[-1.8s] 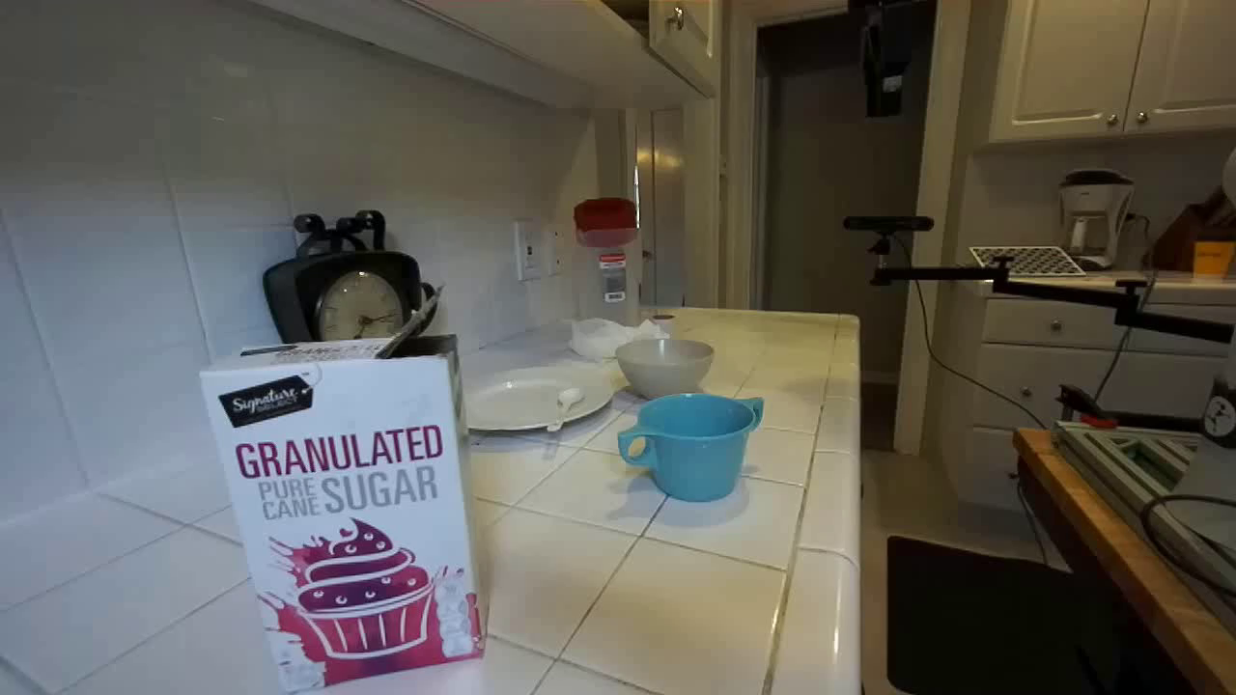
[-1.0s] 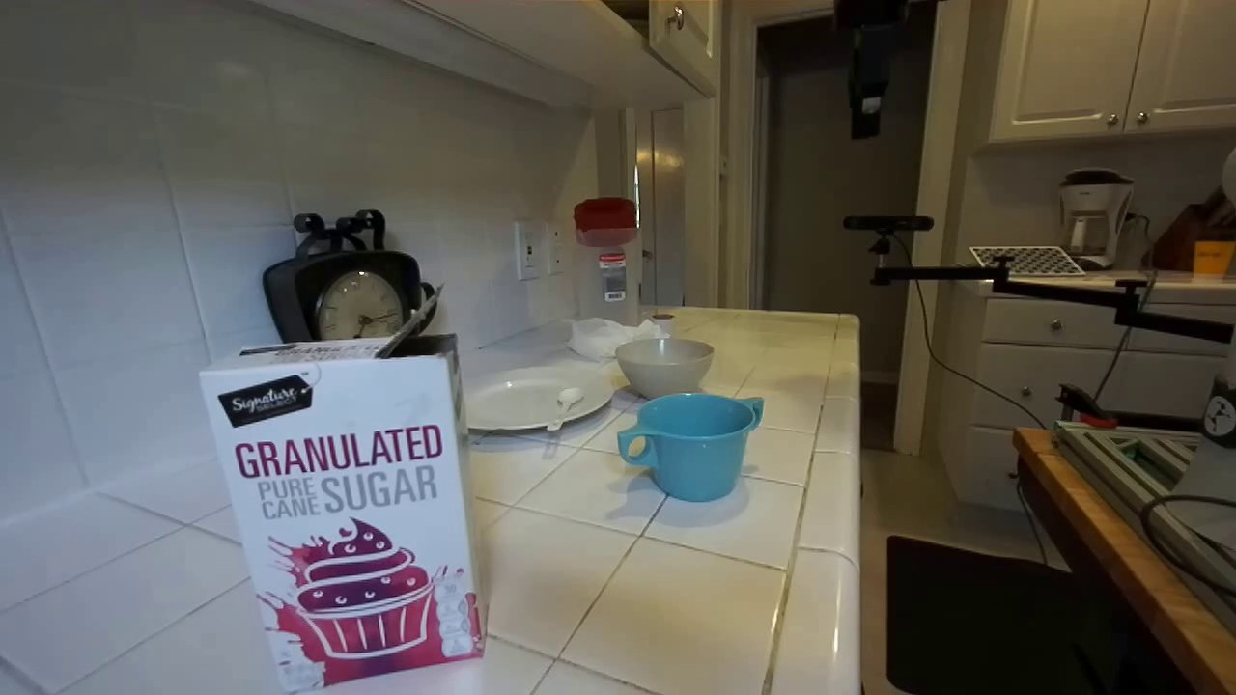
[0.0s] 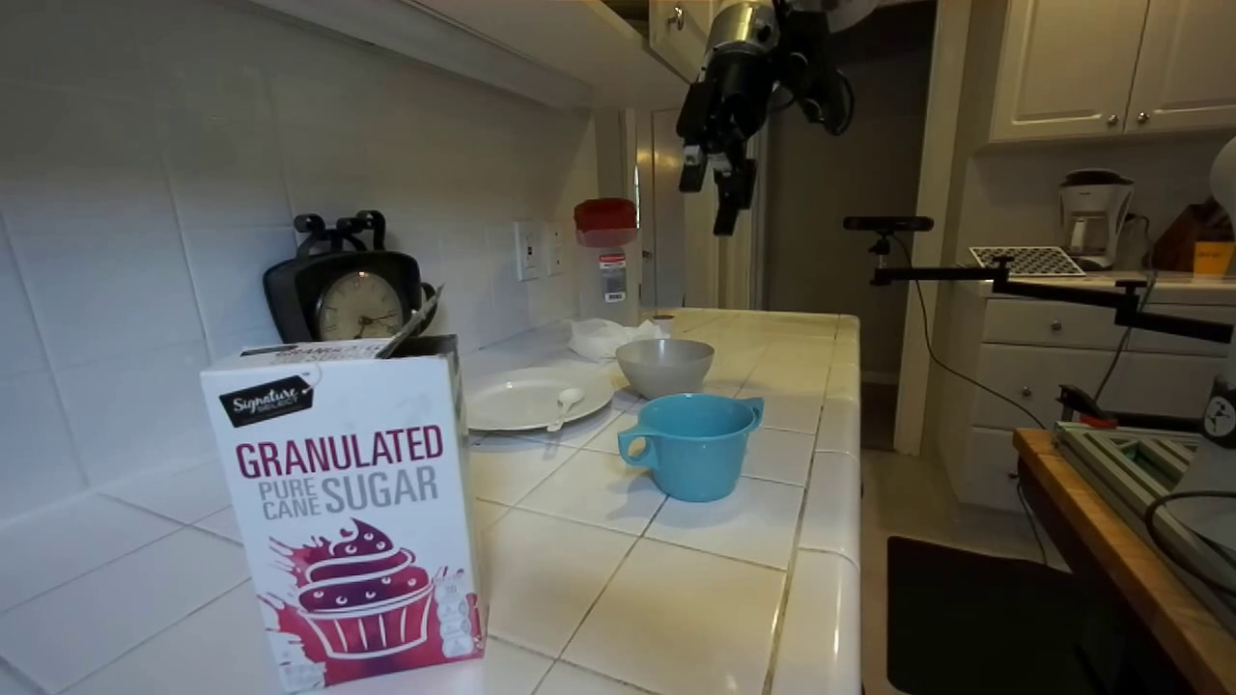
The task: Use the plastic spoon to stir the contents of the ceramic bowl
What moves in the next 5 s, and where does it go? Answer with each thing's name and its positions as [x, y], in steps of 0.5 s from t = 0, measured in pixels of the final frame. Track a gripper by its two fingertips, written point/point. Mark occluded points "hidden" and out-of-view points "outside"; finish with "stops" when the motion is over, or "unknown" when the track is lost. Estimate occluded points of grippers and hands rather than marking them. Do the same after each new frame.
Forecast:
gripper: [721, 234]/[692, 195] [703, 271]/[661, 233] [669, 308]/[612, 255] [662, 363]/[598, 310] [647, 393]/[584, 344] [632, 395]/[570, 346] [618, 396]/[556, 348] [591, 410]/[528, 363] [570, 419]/[504, 370] [564, 427]/[502, 383] [554, 431]/[511, 401]

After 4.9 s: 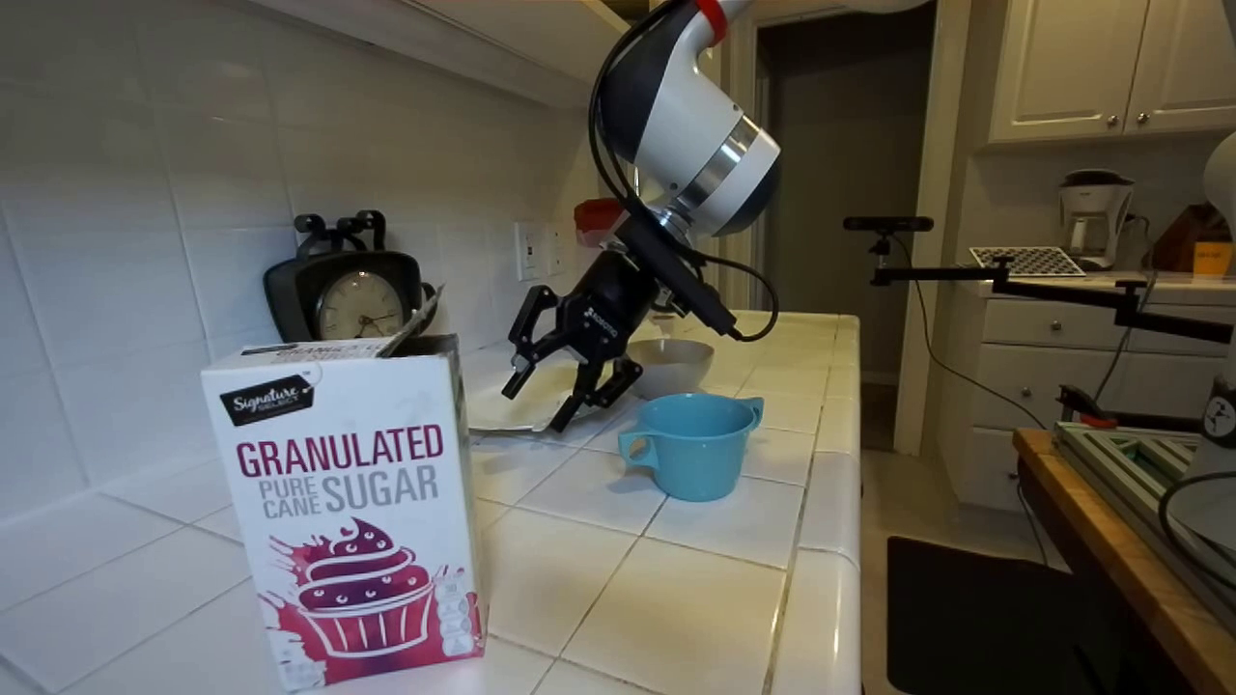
gripper: [554, 429]/[510, 399] [570, 435]/[504, 389] [586, 385]/[519, 328] [636, 367]/[563, 327] [633, 355]/[561, 335] [602, 374]/[529, 359] [601, 378]/[527, 363] [600, 380]/[524, 365] [594, 391]/[512, 377] [592, 406]/[517, 394] [568, 410]/[532, 405]

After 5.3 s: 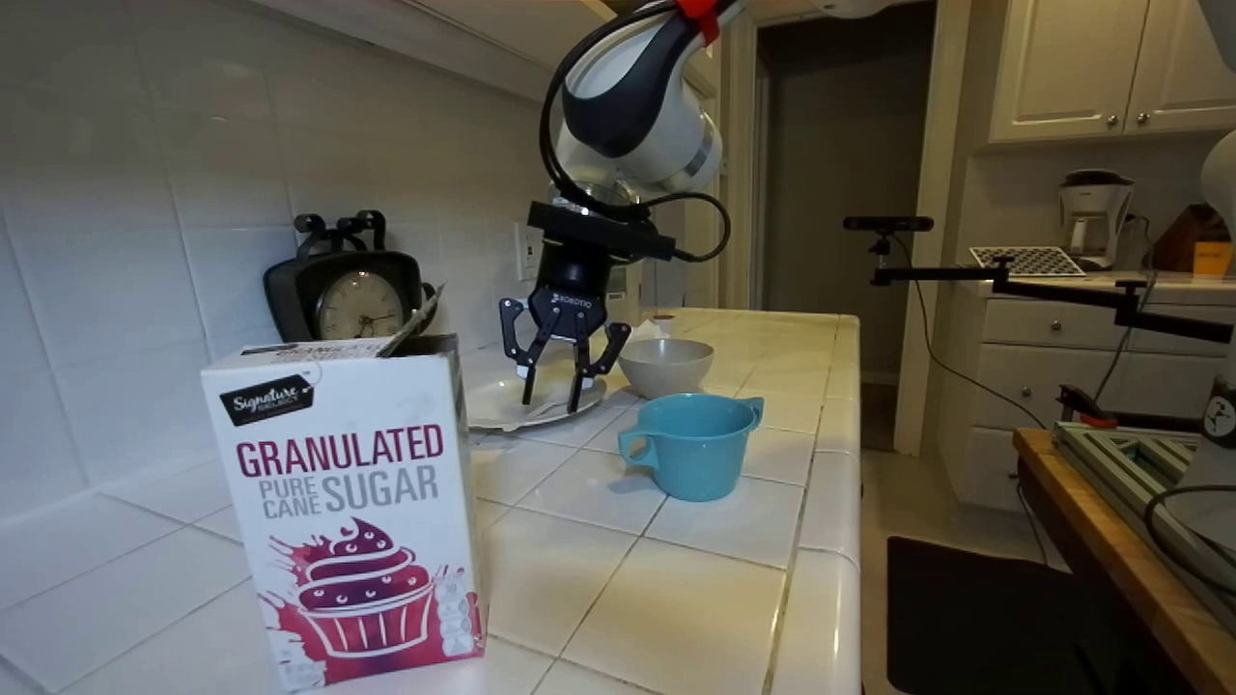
gripper: [570, 410]/[527, 403] [567, 400]/[520, 393] [575, 389]/[530, 384] [568, 403]/[525, 400] [556, 406]/[515, 404] [546, 413]/[508, 413] [544, 414]/[509, 414] [545, 416]/[515, 417] [559, 419]/[524, 422] [573, 422]/[538, 427] [567, 422]/[558, 424]

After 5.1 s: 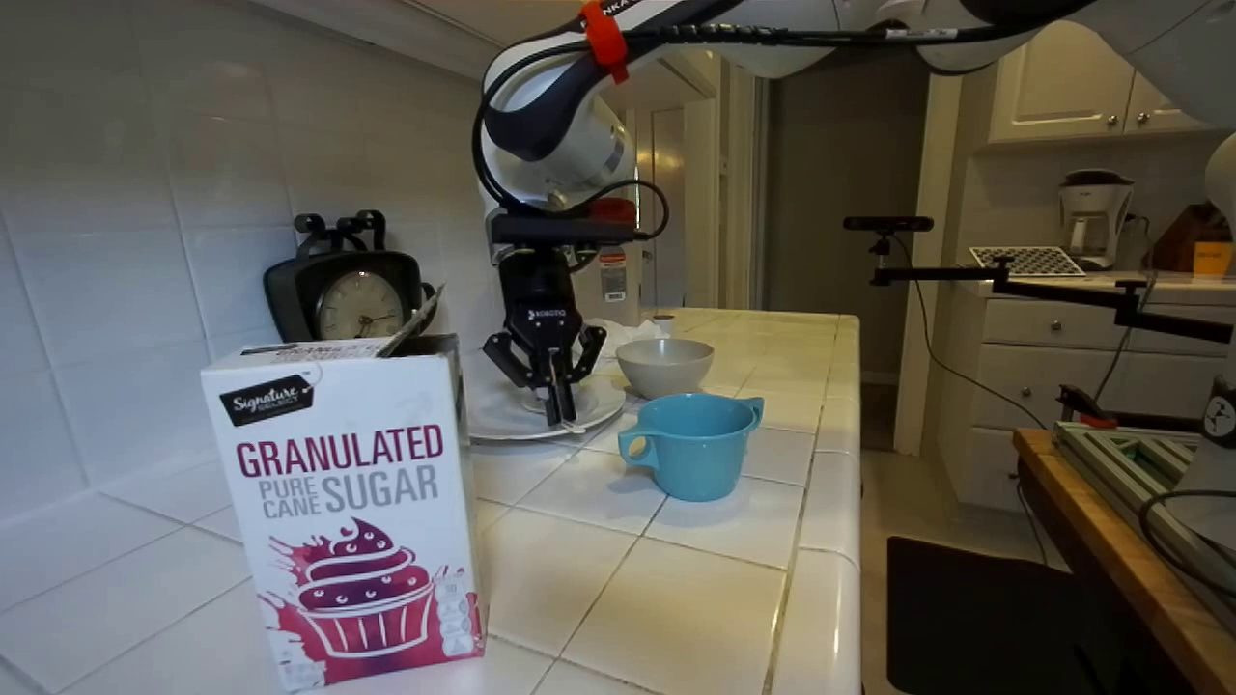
white plastic spoon: [547, 407] [543, 401] [552, 374] [563, 342] [649, 328] [698, 313] [693, 305] [678, 301] [673, 304] [680, 307] [682, 313]
gripper: [568, 422]/[558, 424] [562, 417]/[553, 418] [551, 382]/[541, 383] [590, 344]/[581, 344] [688, 342]/[679, 341] [733, 319]/[725, 316] [716, 310]/[709, 304] [691, 299]/[684, 292] [693, 309]/[687, 302] [704, 310]/[698, 303] [707, 313]/[700, 306]

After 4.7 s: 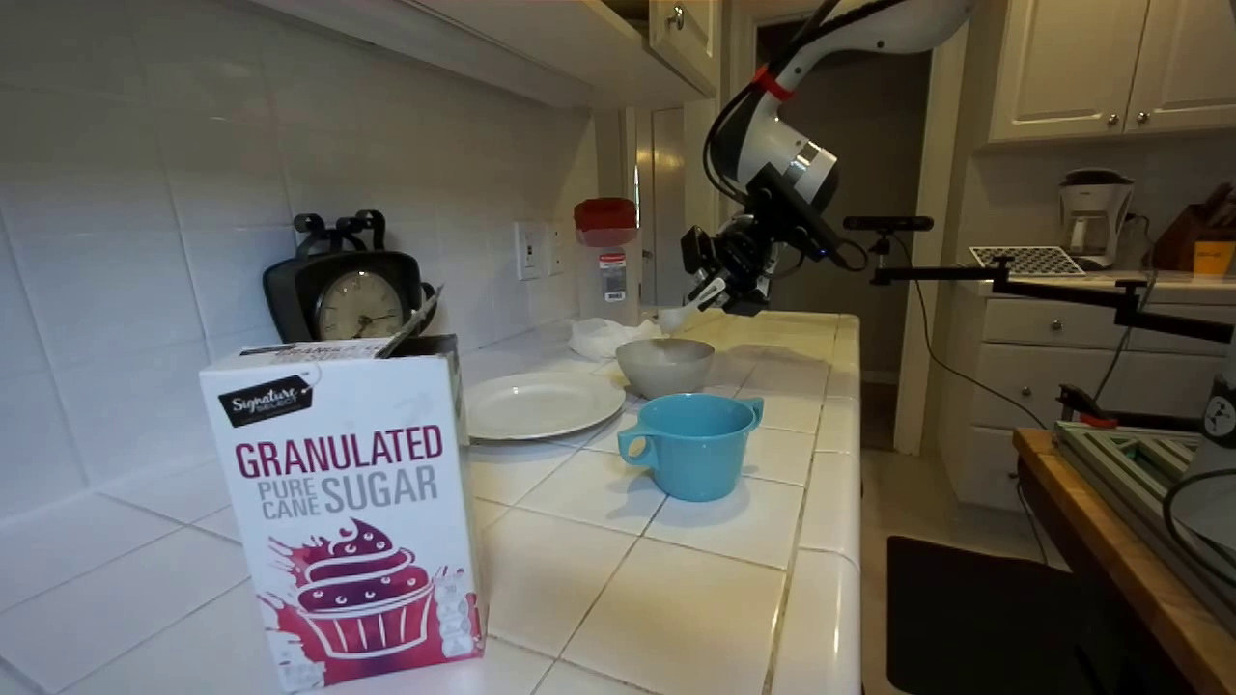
white plastic spoon: [684, 309] [681, 317] [679, 324] [673, 335] [662, 344] [658, 349] [657, 354] [657, 361] [667, 359] [671, 354] [659, 345]
gripper: [707, 308]/[701, 301] [703, 316]/[697, 310] [702, 314]/[694, 307] [695, 332]/[687, 326] [674, 343]/[666, 338] [667, 338]/[658, 333] [668, 343]/[659, 339] [670, 358]/[661, 354] [683, 357]/[674, 353] [685, 349]/[676, 346] [674, 336]/[666, 332]

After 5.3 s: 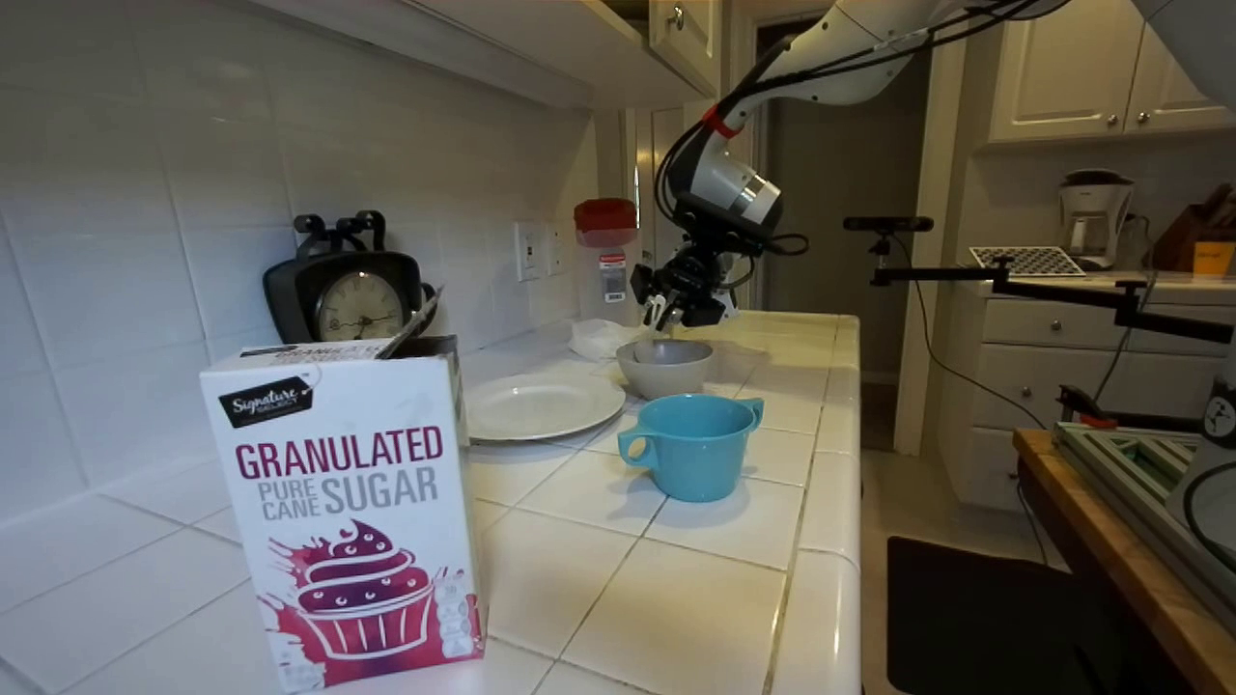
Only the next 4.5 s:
white plastic spoon: [647, 338] [643, 347] [663, 354] [684, 357] [689, 355] [676, 350] [657, 349] [658, 360] [672, 360] [679, 355]
gripper: [662, 328]/[653, 324] [656, 342]/[648, 338] [675, 349]/[665, 345] [703, 354]/[693, 350] [708, 346]/[699, 343] [690, 343]/[682, 340] [668, 342]/[660, 338] [667, 357]/[658, 353] [687, 357]/[677, 353] [694, 350]/[685, 347]

